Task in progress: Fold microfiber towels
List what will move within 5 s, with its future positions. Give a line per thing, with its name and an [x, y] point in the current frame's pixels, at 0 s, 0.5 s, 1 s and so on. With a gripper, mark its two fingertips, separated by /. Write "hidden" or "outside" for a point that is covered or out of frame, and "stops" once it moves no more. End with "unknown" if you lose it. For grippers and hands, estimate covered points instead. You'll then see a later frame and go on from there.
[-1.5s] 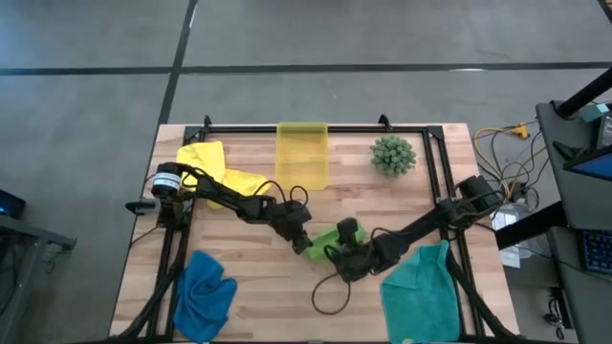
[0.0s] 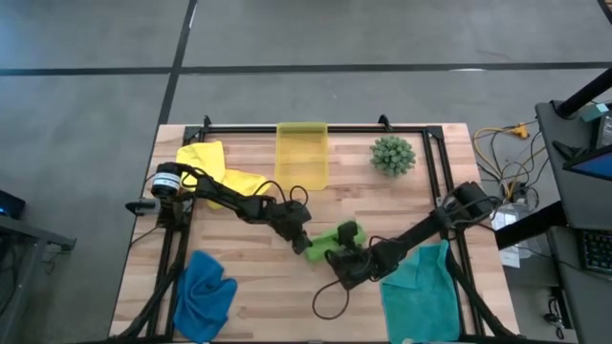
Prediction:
green microfiber towel: [335, 241] [333, 238] [330, 235] [324, 229] [323, 220] [326, 223] [329, 230] [327, 237] [323, 246] stops
robot's left gripper: [303, 251]/[304, 251] [303, 251]/[304, 251] [309, 246]/[309, 246] [304, 209]/[304, 210] [285, 194]/[285, 195] [298, 203]/[298, 204] [312, 232]/[312, 233] [318, 225]/[316, 240] [323, 228]/[321, 245] [314, 232]/[313, 248] [311, 226]/[310, 240]
robot's right gripper: [337, 246]/[335, 235] [336, 236]/[336, 230] [332, 235]/[332, 234] [328, 235]/[328, 235] [330, 207]/[330, 207] [341, 216]/[341, 216] [332, 220]/[332, 220] [327, 231]/[327, 231] [321, 243]/[321, 243] [322, 249]/[322, 248] [325, 250]/[325, 250]

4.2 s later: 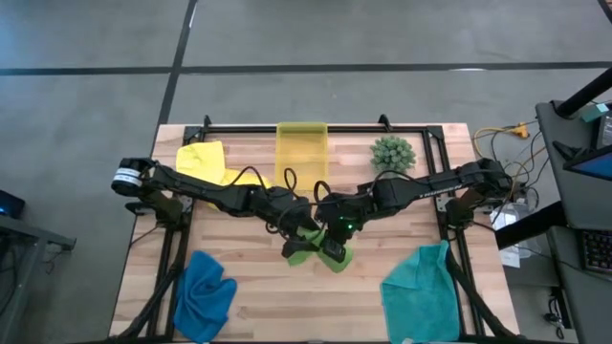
green microfiber towel: [321, 249] [323, 249] [325, 248] [318, 230] [306, 197] [302, 175] [300, 161] [298, 146] [304, 135] [312, 123] [290, 103]
robot's left gripper: [321, 233]/[319, 249] [312, 229]/[311, 246] [308, 234]/[307, 242] [296, 223]/[296, 224] [289, 181]/[289, 181] [289, 151]/[289, 151] [288, 128]/[288, 128] [277, 118]/[277, 118] [307, 123]/[307, 123] [300, 109]/[300, 109] [284, 104]/[284, 104]
robot's right gripper: [321, 245]/[321, 245] [325, 250]/[325, 250] [326, 249]/[326, 249] [319, 230]/[320, 230] [309, 199]/[310, 197] [318, 194]/[321, 188] [331, 186]/[333, 182] [357, 169]/[358, 165] [358, 175]/[360, 172] [356, 183]/[358, 180] [355, 183]/[356, 180]

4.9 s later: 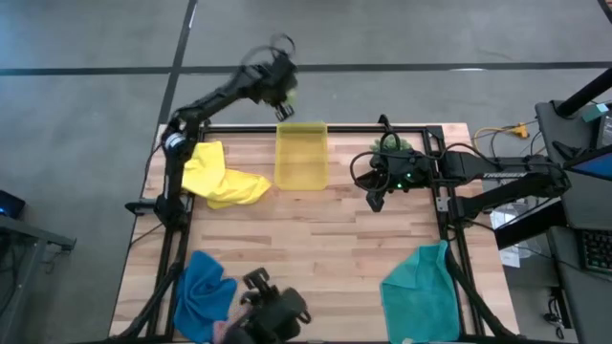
green microfiber towel: [287, 98] [304, 121] [300, 129] [292, 138] [285, 146] [283, 150] [284, 155] [284, 162] [285, 168] [288, 170] [292, 171]
yellow plastic tray: [301, 156] [301, 156] [302, 165] [303, 170] [303, 174] [299, 177] [290, 175] [285, 175] stops
robot's left gripper: [279, 96]/[279, 96] [291, 124]/[291, 124] [289, 149]/[289, 149] [286, 147]/[286, 147] [280, 148]/[280, 148] [280, 149]/[280, 149] [281, 154]/[281, 155] [285, 166]/[285, 166] [287, 173]/[287, 173] [294, 178]/[294, 178] [302, 172]/[306, 180]
robot's right gripper: [355, 183]/[356, 180] [355, 188]/[357, 186] [355, 189]/[357, 186] [355, 190]/[356, 187] [329, 192]/[331, 190] [311, 211]/[312, 208] [292, 209]/[293, 206] [291, 206]/[292, 204] [293, 205]/[294, 203] [289, 206]/[290, 203] [296, 207]/[297, 204]

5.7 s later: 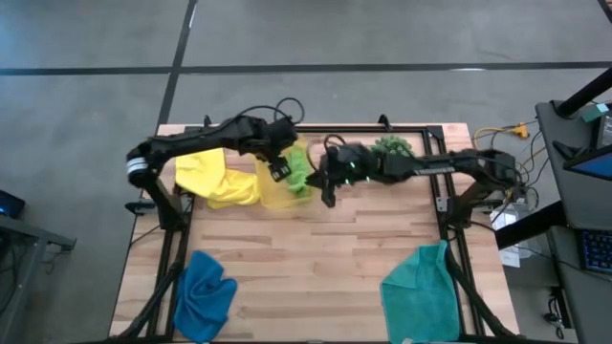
green microfiber towel: [297, 171] [297, 172] [296, 173] [295, 169] [295, 163] [294, 160] [293, 162] [292, 164] [286, 160] [279, 154] [273, 148]
robot's left gripper: [274, 150]/[280, 161] [250, 168]/[255, 173] [252, 165]/[257, 170] [253, 165]/[258, 171] [254, 165]/[258, 171] [273, 137]/[276, 144] [278, 131]/[282, 139] [282, 140]/[284, 149] [275, 141]/[275, 141] [271, 128]/[271, 128] [269, 125]/[269, 125]
robot's right gripper: [305, 183]/[306, 180] [295, 183]/[295, 180] [298, 188]/[297, 179] [300, 185]/[298, 177] [295, 164]/[295, 164] [291, 133]/[291, 133] [291, 138]/[291, 138] [289, 150]/[289, 150] [288, 147]/[289, 145] [277, 140]/[281, 129] [269, 138]/[275, 126]

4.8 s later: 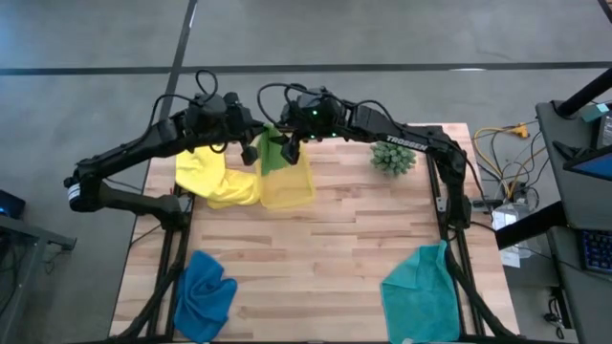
green microfiber towel: [274, 151] [271, 145] [269, 140] [270, 140] [270, 141] [270, 144] [269, 152] [268, 159] [267, 163] [271, 161] [281, 164]
robot's left gripper: [269, 126]/[269, 126] [270, 123]/[270, 123] [270, 118]/[270, 118] [271, 118]/[271, 118] [271, 118]/[271, 118] [273, 121]/[273, 121] [272, 131]/[272, 131] [274, 139]/[274, 139] [269, 143]/[269, 143] stops
robot's right gripper: [270, 139]/[275, 127] [274, 131]/[282, 119] [271, 131]/[280, 119] [276, 132]/[285, 120] [273, 138]/[281, 128] [273, 126]/[283, 116] [281, 131]/[289, 121] [280, 144]/[287, 133] [281, 150]/[287, 139] [289, 156]/[290, 150] [298, 155]/[298, 154]

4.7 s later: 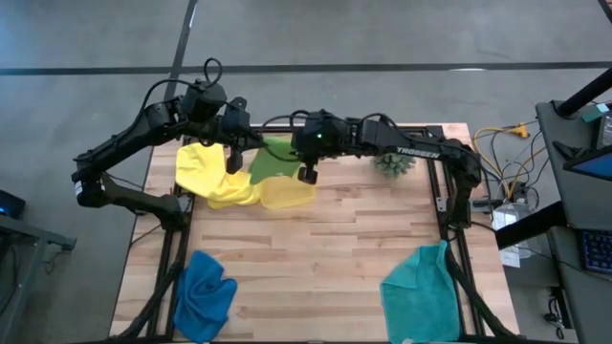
green microfiber towel: [274, 160] [286, 167] [282, 183] [281, 183] [284, 177] [287, 175] [290, 188] [289, 205] [289, 194] [285, 184] [282, 172]
yellow plastic tray: [286, 173] [286, 173] [284, 173] [284, 173] [284, 173] [284, 172] [283, 172] [282, 172] [282, 172] [281, 168] [279, 163]
robot's left gripper: [268, 144]/[268, 144] [268, 156]/[268, 156] [263, 169]/[263, 169] [265, 164]/[265, 164] [267, 162]/[267, 162] [272, 170]/[272, 170] [267, 182]/[267, 182] [266, 192]/[266, 192] [264, 175]/[264, 175] [263, 169]/[263, 169] [257, 152]/[257, 152]
robot's right gripper: [292, 153]/[292, 152] [298, 159]/[298, 158] [290, 177]/[290, 177] [287, 181]/[287, 181] [290, 164]/[290, 164] [297, 170]/[297, 170] [295, 186]/[295, 186] [295, 196]/[295, 196] [293, 180]/[293, 180] [285, 170]/[285, 170] [284, 155]/[284, 155]

